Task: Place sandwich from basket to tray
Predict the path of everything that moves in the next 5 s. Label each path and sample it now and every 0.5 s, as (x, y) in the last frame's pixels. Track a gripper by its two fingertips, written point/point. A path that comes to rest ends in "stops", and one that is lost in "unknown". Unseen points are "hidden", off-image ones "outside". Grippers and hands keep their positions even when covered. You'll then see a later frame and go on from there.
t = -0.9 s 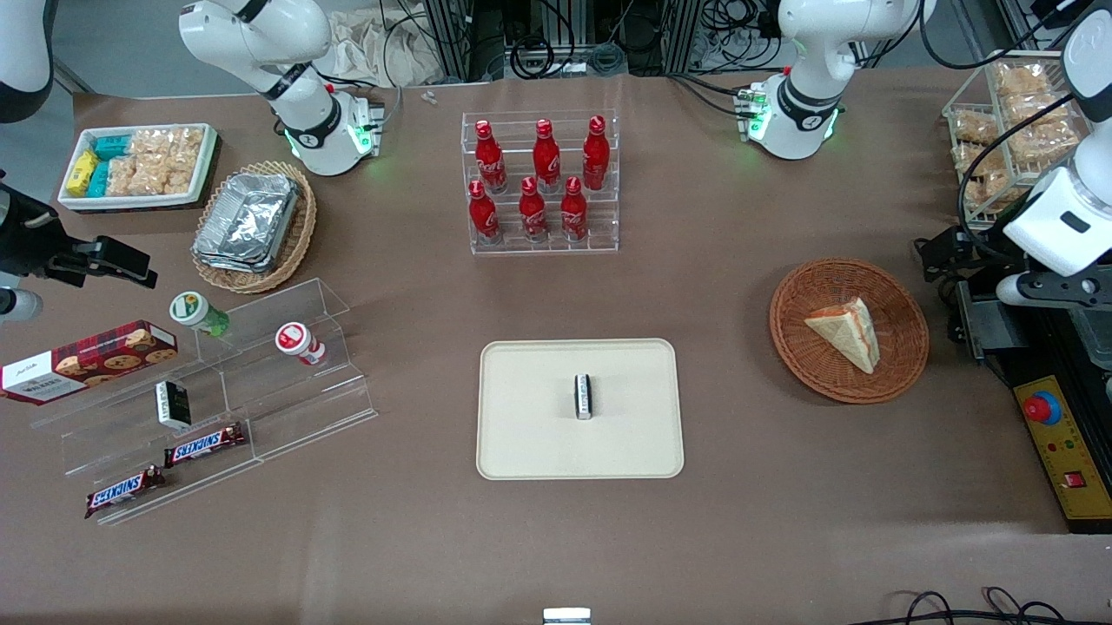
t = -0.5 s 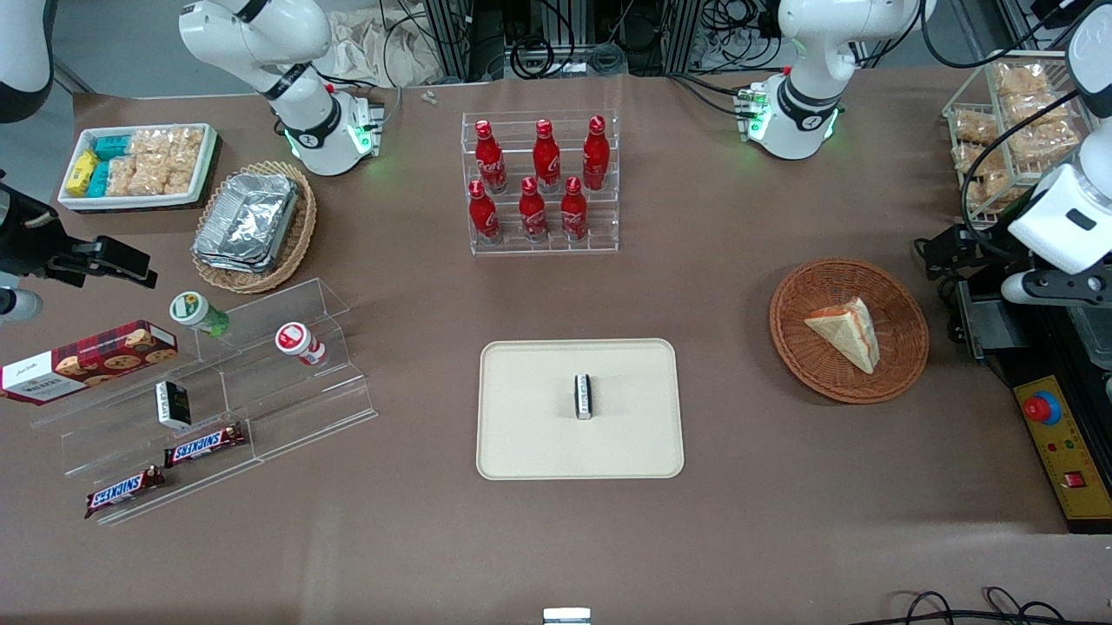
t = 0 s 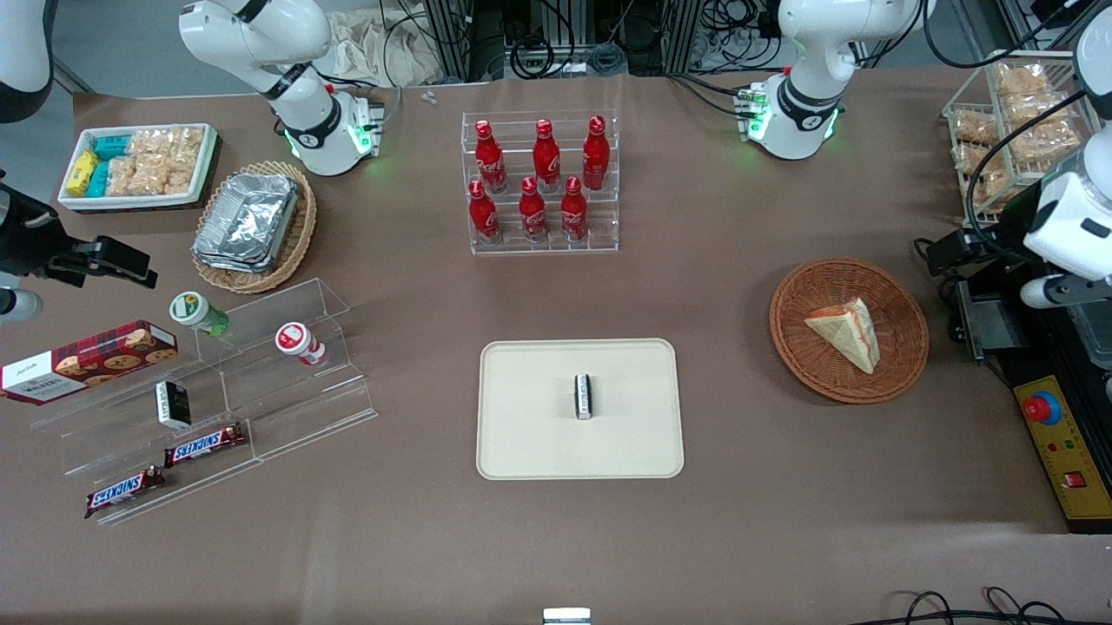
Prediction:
triangular sandwich: (846, 332) (846, 332) (846, 332) (846, 332) (846, 332) (846, 332) (846, 332) (857, 331) (895, 320) (868, 320) (798, 332)
gripper: (931, 272)/(999, 261) (920, 290)/(971, 261) (884, 313)/(921, 280) (858, 336)/(888, 301) (850, 334)/(879, 299) (844, 332)/(870, 298) (848, 325)/(859, 312) (854, 320)/(859, 314) (896, 309)/(902, 302) (902, 302)/(911, 296) (795, 306)/(805, 303)

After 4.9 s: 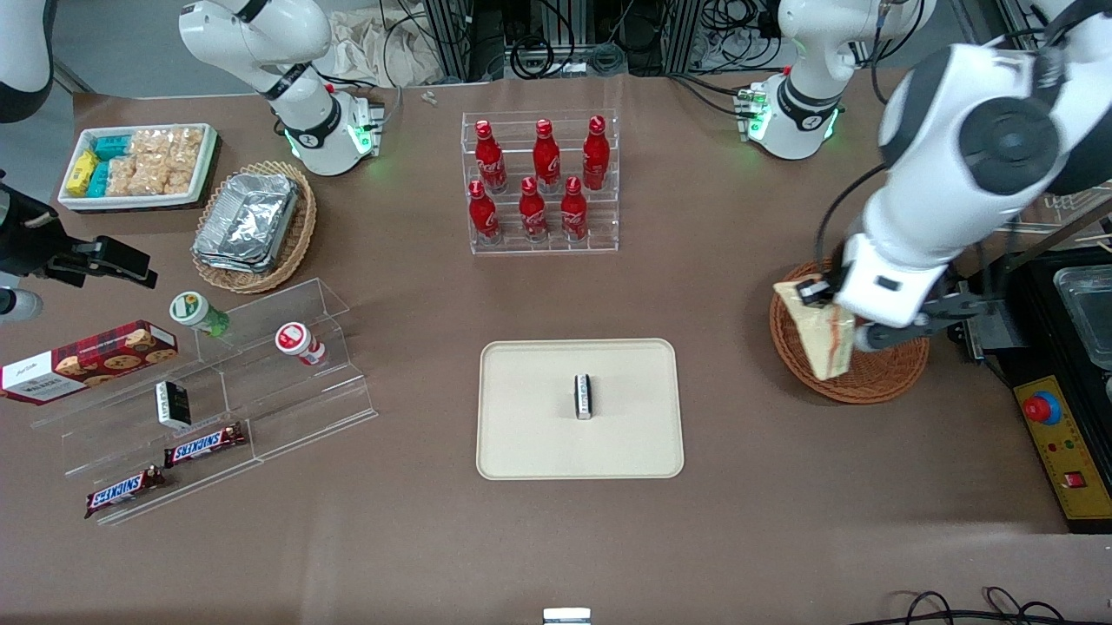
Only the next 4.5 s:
triangular sandwich: (818, 325) (718, 359) (665, 390) (661, 395) stops
gripper: (818, 305)/(829, 302) (718, 332)/(728, 330) (663, 371)/(672, 370) (656, 383)/(666, 382) (640, 386)/(682, 379) (637, 387)/(684, 378) (668, 387)/(721, 373) (778, 354)/(842, 340) (944, 313)/(1015, 312) (964, 308)/(1036, 310)

